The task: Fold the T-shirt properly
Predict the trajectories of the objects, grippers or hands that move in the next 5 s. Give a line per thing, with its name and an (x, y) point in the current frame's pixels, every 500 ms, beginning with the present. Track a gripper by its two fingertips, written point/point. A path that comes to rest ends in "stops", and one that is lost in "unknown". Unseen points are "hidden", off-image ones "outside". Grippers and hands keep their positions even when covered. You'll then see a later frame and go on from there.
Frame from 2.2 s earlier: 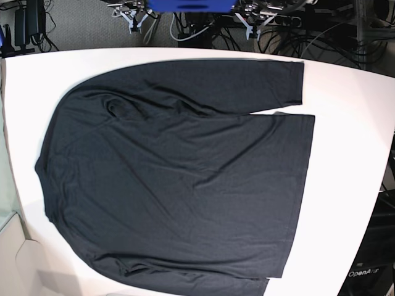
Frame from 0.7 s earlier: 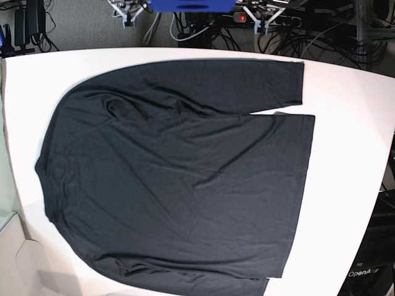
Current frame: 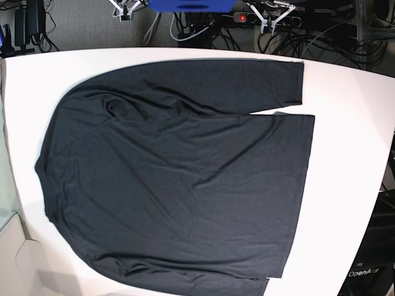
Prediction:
robot's left gripper: (262, 17)/(262, 17) (268, 20)/(268, 20) (272, 15)/(272, 15) outside (291, 1)/(289, 0) (303, 42)/(301, 42) (326, 64)/(319, 65) (318, 67)/(304, 67) (317, 65)/(303, 66) (318, 68)/(298, 71) (315, 76)/(295, 78)
robot's right gripper: (134, 6)/(134, 6) (125, 12)/(124, 12) (114, 7)/(113, 7) outside (83, 2)/(81, 2) (72, 38)/(69, 38) (75, 71)/(72, 71) (87, 79)/(77, 79) (88, 81)/(78, 81) stops

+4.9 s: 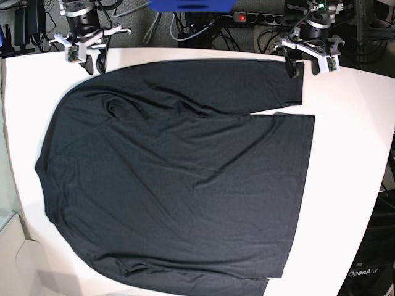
dark long-sleeved T-shirt: (175, 176) (175, 176) (175, 176) (175, 176) (175, 176) (175, 176) (175, 176) (175, 176) (175, 178) (175, 182) (176, 189)
robot's left gripper: (315, 76)/(295, 79) (314, 71)/(294, 74) (304, 78)/(300, 79) (297, 78)/(296, 78) (298, 78)/(297, 78) (298, 78)/(297, 78) (298, 78)/(298, 78) (298, 78)/(298, 78) (302, 91)/(301, 91) (318, 101)/(317, 101) (325, 135)/(324, 136)
robot's right gripper: (88, 82)/(78, 83) (88, 83)/(78, 83) (88, 85)/(78, 85) (87, 90)/(77, 90) (76, 100)/(57, 99) (71, 95)/(52, 91) (75, 97)/(56, 92) (73, 100)/(63, 98) (66, 103)/(65, 103) (62, 119)/(61, 119) (56, 142)/(55, 141)

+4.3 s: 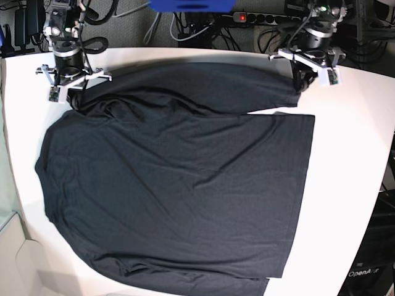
dark long-sleeved T-shirt: (175, 179) (176, 186) (176, 194) (176, 197) stops
robot's left gripper: (302, 93)/(302, 93) (325, 119)/(325, 119) (325, 153)/(324, 153) (319, 155)/(319, 155) (322, 154)/(316, 156) (325, 141)/(309, 147) (333, 111)/(318, 117) (321, 114)/(308, 121) (317, 123)/(305, 130) (301, 127)/(300, 127) (301, 126)/(300, 127)
robot's right gripper: (63, 113)/(62, 113) (59, 131)/(58, 131) (57, 154)/(56, 154) (61, 169)/(60, 169) (66, 163)/(59, 162) (69, 156)/(53, 152) (58, 147)/(39, 141) (59, 145)/(41, 139) (59, 140)/(41, 134) (58, 139)/(40, 133) (50, 146)/(32, 141)

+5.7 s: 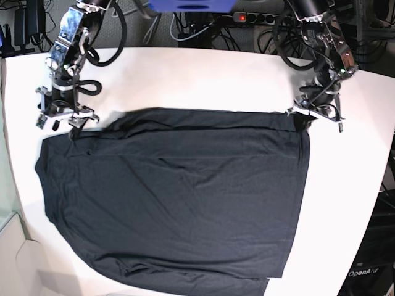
dark long-sleeved T-shirt: (175, 197) (175, 197) (175, 197) (175, 197) (175, 199) (176, 206) (177, 212) (177, 219) (178, 224) (178, 225) (177, 228)
robot's left gripper: (302, 126)/(301, 126) (304, 125)/(303, 126) (304, 125)/(303, 126) (304, 125)/(303, 126) (305, 126)/(304, 127) (310, 140)/(309, 140) (325, 164)/(324, 165) (321, 178)/(320, 179) (308, 203)/(307, 203) (307, 218)/(306, 218) (309, 222)/(308, 223)
robot's right gripper: (62, 142)/(46, 132) (61, 143)/(49, 131) (67, 148)/(55, 135) (64, 148)/(54, 136) (63, 143)/(62, 142) (57, 155)/(56, 154) (55, 167)/(54, 166) (54, 181)/(53, 180) (53, 193)/(53, 192) (54, 209)/(53, 208) (50, 211)/(49, 210)

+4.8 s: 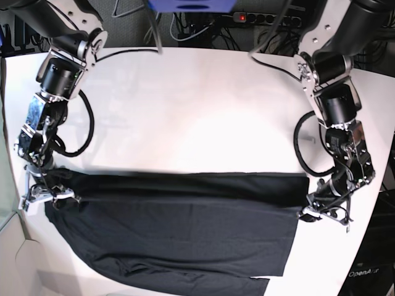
dark long-sleeved T-shirt: (177, 228) (177, 228) (177, 228) (176, 228) (176, 228) (175, 228) (175, 227) (176, 225) (178, 224) (178, 223) (178, 215)
robot's left gripper: (308, 221)/(307, 222) (309, 235)/(308, 235) (292, 229)/(291, 229) (307, 224)/(291, 232) (292, 211)/(281, 216) (280, 205)/(279, 206) (287, 199)/(286, 199) (301, 188)/(301, 189) (302, 188)/(302, 188) (304, 187)/(303, 187) (304, 176)/(304, 176)
robot's right gripper: (50, 211)/(49, 210) (54, 208)/(53, 207) (56, 205)/(56, 204) (57, 203)/(53, 200) (53, 190)/(50, 187) (54, 193)/(53, 192) (56, 182)/(56, 181) (54, 158)/(53, 157) (51, 184)/(50, 184) (57, 188)/(56, 188) (49, 163)/(48, 162)

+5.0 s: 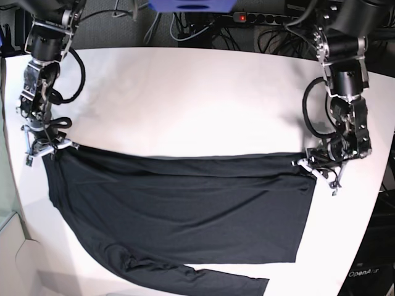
dark long-sleeved T-shirt: (178, 215) (172, 195) (167, 174) (167, 173) (166, 173) (166, 171) (168, 165) (171, 157) stops
robot's left gripper: (304, 176)/(304, 176) (313, 152)/(313, 152) (315, 122)/(314, 122) (336, 101)/(335, 101) (316, 150)/(316, 150) (300, 145)/(299, 144) (304, 123)/(303, 123) (308, 99)/(307, 99) (317, 97)/(317, 97) (320, 103)/(319, 103) (318, 109)/(317, 109)
robot's right gripper: (49, 163)/(48, 162) (40, 136)/(39, 135) (40, 103)/(39, 102) (41, 96)/(40, 95) (41, 95)/(40, 95) (41, 95)/(40, 95) (39, 96)/(38, 96) stops

